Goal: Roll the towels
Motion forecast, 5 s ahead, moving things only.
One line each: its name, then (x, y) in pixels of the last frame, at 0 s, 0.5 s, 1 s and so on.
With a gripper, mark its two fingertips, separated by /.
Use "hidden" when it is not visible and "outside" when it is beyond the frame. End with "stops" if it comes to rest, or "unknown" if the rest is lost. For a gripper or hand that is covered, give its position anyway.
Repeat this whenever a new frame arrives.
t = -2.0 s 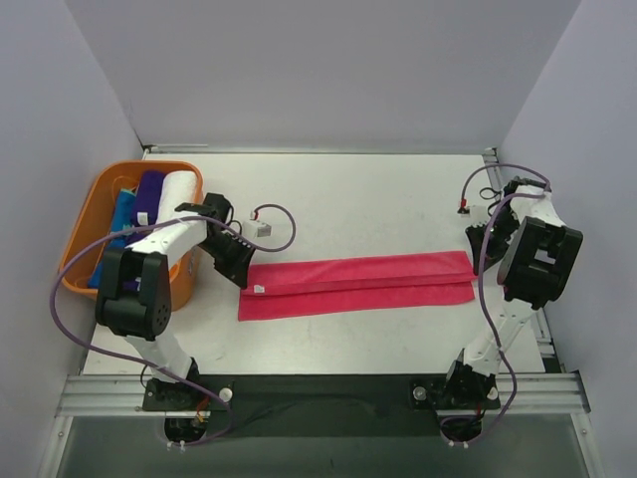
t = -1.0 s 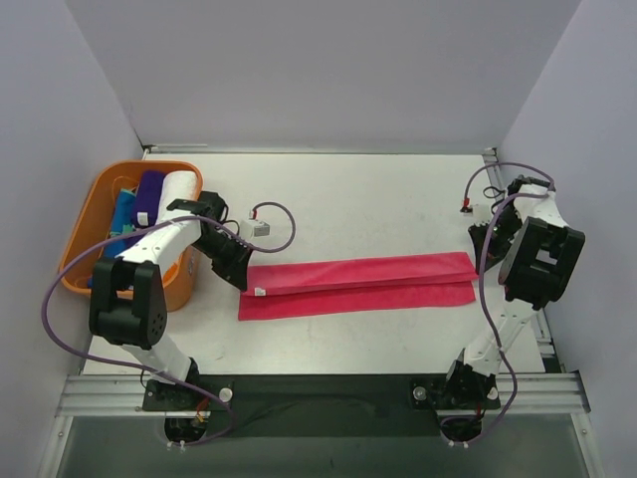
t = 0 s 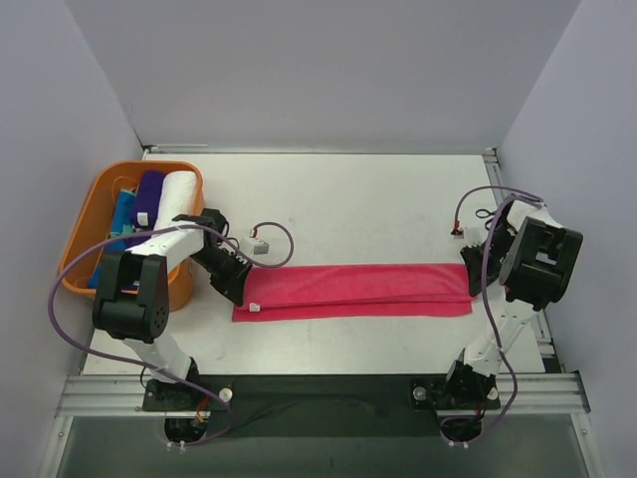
pink towel: (352, 292) (354, 291) (355, 290) (358, 270) (359, 263) (359, 263) (359, 263) (359, 263) (359, 263) (358, 265) (354, 269)
robot's left gripper: (242, 304)/(242, 304) (238, 294)/(243, 303) (250, 293)/(255, 298) (261, 267)/(267, 271) (256, 260)/(263, 270) (254, 267)/(259, 280) (259, 275)/(261, 287) (258, 277)/(260, 290) (258, 282)/(259, 283) (254, 276)/(254, 276) (249, 279)/(249, 279)
robot's right gripper: (472, 295)/(473, 294) (476, 288)/(482, 284) (452, 291)/(456, 291) (458, 253)/(464, 253) (466, 257)/(475, 253) (459, 271)/(467, 264) (462, 272)/(469, 265) (462, 277)/(470, 267) (468, 272)/(470, 269) stops

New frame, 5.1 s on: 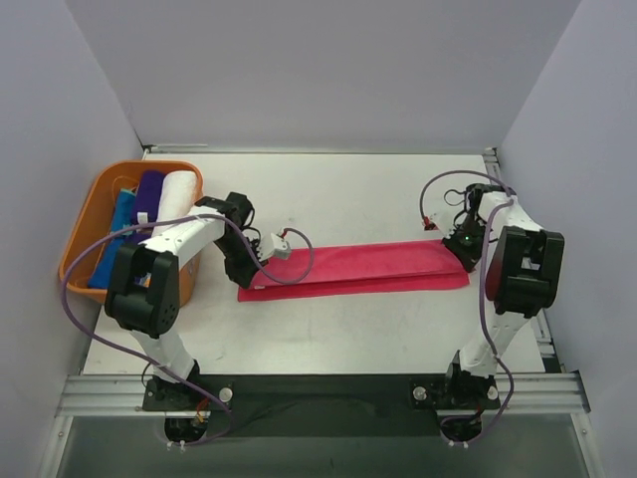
pink towel: (353, 270) (352, 271) (353, 271) (364, 267) (365, 266) (365, 266) (364, 268) (371, 265) (358, 268) (340, 271) (335, 272)
robot's left gripper: (248, 288)/(248, 288) (248, 288)/(250, 298) (262, 267)/(268, 274) (271, 281)/(277, 288) (269, 278)/(278, 288) (269, 278)/(278, 289) (268, 276)/(277, 287) (260, 262)/(271, 271) (257, 263)/(271, 271) (258, 272)/(273, 278) (258, 274)/(273, 279)
robot's right gripper: (468, 271)/(469, 270) (463, 270)/(472, 261) (445, 258)/(453, 257) (449, 242)/(461, 241) (468, 240)/(485, 241) (458, 243)/(474, 245) (459, 248)/(463, 248) (470, 240)/(473, 240) (420, 243)/(422, 244) (367, 251)/(369, 251) (346, 258)/(349, 258)

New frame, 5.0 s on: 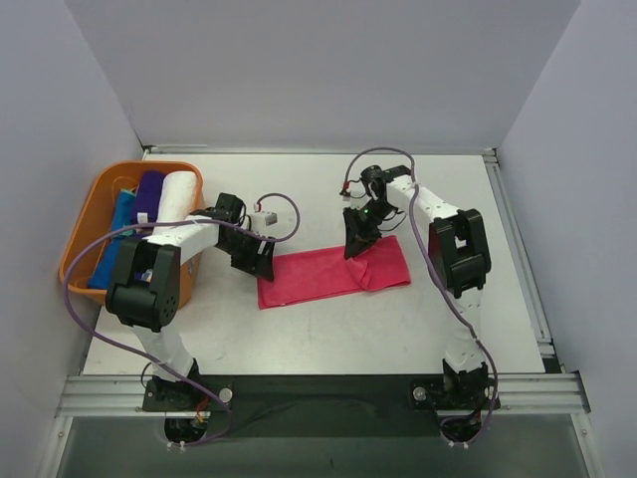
pink towel: (334, 272) (333, 271) (333, 271) (337, 270) (344, 267) (344, 267) (350, 265) (347, 265) (339, 267) stops
robot's left gripper: (258, 274)/(273, 279) (259, 273)/(275, 278) (278, 262)/(291, 270) (271, 257)/(284, 262) (262, 260)/(275, 266) (262, 260)/(275, 267) (262, 261)/(275, 268) (273, 269)/(284, 274) (282, 270)/(292, 273) stops
robot's right gripper: (346, 258)/(348, 258) (338, 250)/(347, 251) (379, 233)/(382, 234) (389, 250)/(393, 250) (406, 240)/(414, 241) (406, 255)/(415, 257) (417, 253)/(419, 254) (389, 244)/(391, 244) (363, 250)/(365, 250) (346, 261)/(352, 261) (353, 238)/(361, 240)

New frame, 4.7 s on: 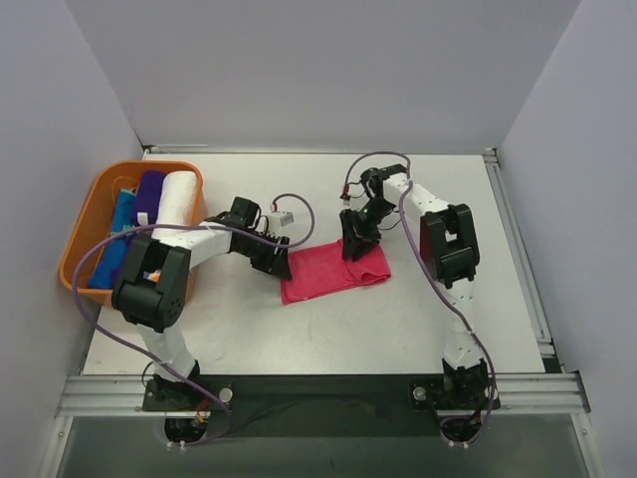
robot's left gripper: (282, 274)/(292, 277) (295, 277)/(298, 280) (296, 283)/(297, 283) (300, 228)/(304, 230) (300, 258)/(304, 261) (314, 281)/(316, 281) (295, 261)/(304, 266) (295, 266)/(298, 294) (328, 288)/(321, 315) (332, 296)/(330, 302) (330, 300)/(330, 303)
robot's right gripper: (344, 258)/(353, 259) (364, 216)/(369, 217) (363, 243)/(365, 243) (365, 290)/(368, 291) (358, 256)/(362, 258) (350, 282)/(353, 283) (349, 269)/(356, 272) (330, 280)/(336, 281) (333, 284)/(337, 286) (343, 277)/(344, 278) (395, 229)/(403, 228)

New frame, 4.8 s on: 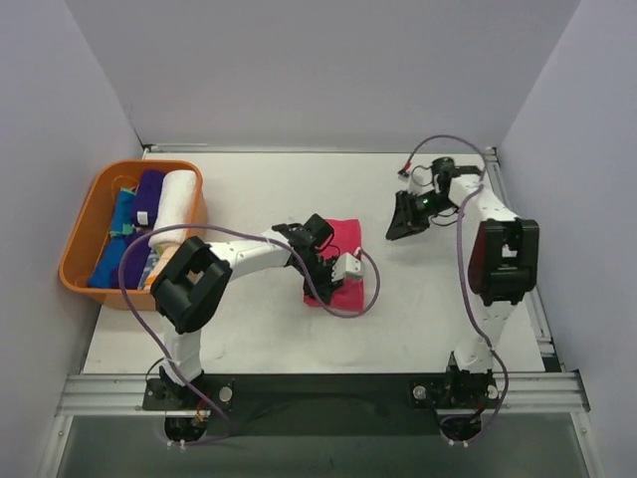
pink towel: (334, 264) (334, 263) (327, 266) (317, 270) (313, 272) (312, 273) (315, 275) (317, 276) (319, 276) stops
robot's left gripper: (330, 300)/(330, 304) (330, 297)/(330, 298) (327, 299)/(328, 299) (311, 306)/(312, 306) (310, 307)/(311, 306) (305, 307)/(308, 305) (277, 249)/(282, 251) (251, 219)/(258, 224) (285, 262)/(286, 288) (313, 290)/(305, 316) (311, 298)/(310, 302)
robot's right gripper: (386, 239)/(390, 239) (388, 263)/(397, 252) (347, 300)/(350, 283) (328, 308)/(330, 296) (326, 314)/(329, 297) (324, 310)/(325, 306) (328, 313)/(329, 310) (325, 313)/(327, 312) (322, 309)/(324, 310) (322, 309)/(324, 309) (327, 295)/(331, 296)

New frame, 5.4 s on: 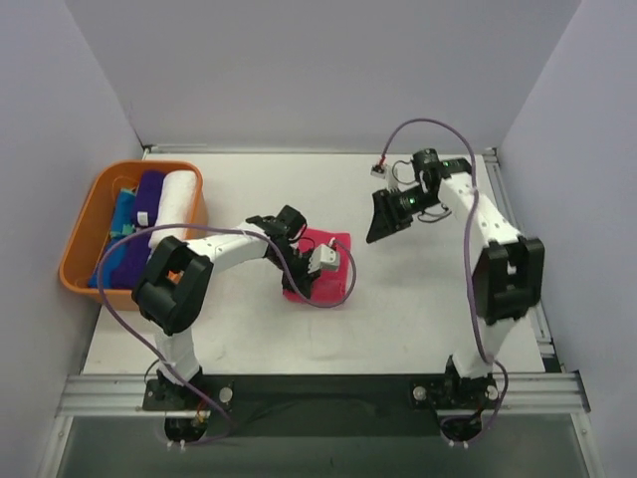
pink towel: (317, 267) (318, 267) (316, 268) (314, 269) (311, 271) (308, 279) (308, 286) (310, 285) (311, 284) (312, 283) (316, 281)
robot's left gripper: (310, 294)/(310, 297) (312, 290)/(313, 292) (313, 291)/(314, 292) (311, 290)/(312, 291) (289, 265)/(294, 267) (227, 183)/(237, 188) (284, 272)/(283, 298) (300, 289)/(295, 314) (302, 282)/(298, 306) (305, 293)/(303, 304) (313, 294)/(311, 300)
robot's right gripper: (366, 242)/(372, 239) (360, 279)/(367, 266) (327, 302)/(328, 281) (324, 294)/(324, 288) (317, 294)/(318, 288) (313, 300)/(314, 297) (312, 301)/(314, 301) (312, 299)/(314, 300) (313, 298)/(315, 299) (314, 297)/(316, 298) (342, 255)/(347, 257)

